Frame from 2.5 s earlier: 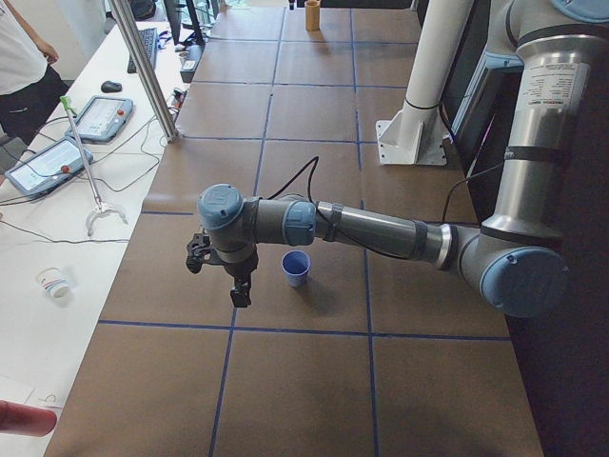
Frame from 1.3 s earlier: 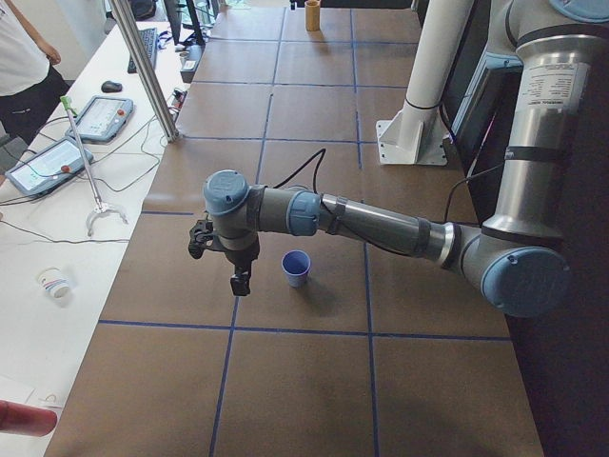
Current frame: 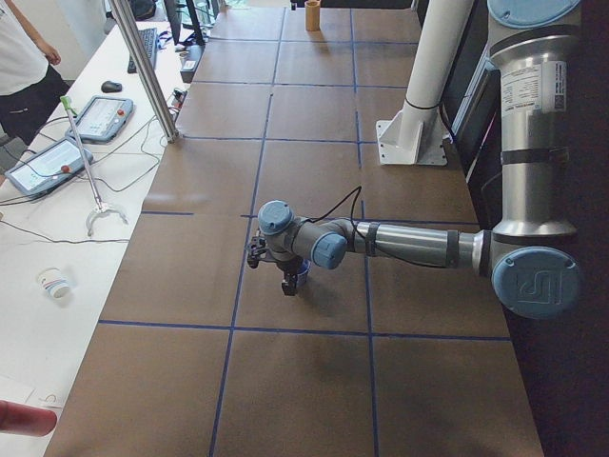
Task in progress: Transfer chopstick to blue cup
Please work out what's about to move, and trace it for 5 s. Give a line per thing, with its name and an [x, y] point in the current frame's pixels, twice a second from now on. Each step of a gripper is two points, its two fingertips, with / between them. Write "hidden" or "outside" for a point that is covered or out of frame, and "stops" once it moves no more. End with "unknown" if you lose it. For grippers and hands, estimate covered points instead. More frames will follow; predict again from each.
blue cup: [296, 268] [296, 268] [297, 227] [298, 181] [299, 134] [301, 126] stops
robot's left gripper: [294, 292]/[299, 266] [299, 285]/[301, 272] [284, 246]/[284, 244] [289, 164]/[289, 163] [304, 128]/[304, 127] [308, 128]/[307, 128] [310, 130]/[309, 129] [304, 121]/[300, 108] [297, 124]/[291, 106] stops
robot's right gripper: [296, 9]/[298, 1] [296, 10]/[298, 3] [296, 12]/[296, 5] [297, 13]/[297, 6] [298, 14]/[298, 7] [298, 14]/[299, 8] [298, 15]/[299, 8] [303, 13]/[304, 5] [312, 3]/outside outside outside

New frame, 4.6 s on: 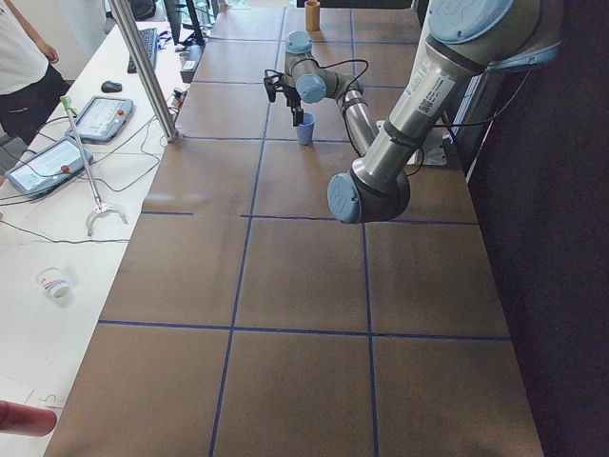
robot's left gripper: [296, 126]/[291, 108] [297, 126]/[291, 108] [299, 129]/[292, 110] [299, 132]/[292, 112] [300, 129]/[292, 110] [297, 129]/[289, 109] [291, 133]/[285, 112] stops
robot's right gripper: outside outside outside outside outside outside outside [302, 25]/[303, 25] [305, 62]/[306, 62] [309, 74]/[310, 73] [310, 86]/[311, 85]

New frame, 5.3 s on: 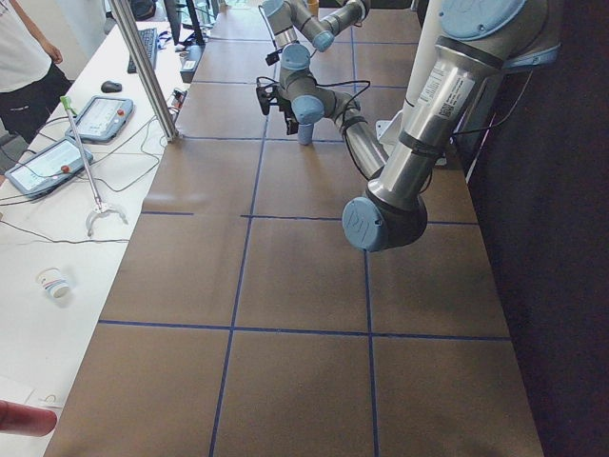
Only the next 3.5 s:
robot's left gripper: [290, 134]/[283, 113] [290, 135]/[283, 114] [290, 151]/[284, 129] [277, 200]/[280, 176] [255, 265]/[269, 238] [257, 314]/[272, 282] [264, 314]/[278, 281] [266, 317]/[280, 285]
robot's right gripper: [309, 94]/[310, 93] [302, 91]/[308, 85] [289, 62]/[297, 58] [285, 38]/[290, 33] [299, 3]/outside outside stops

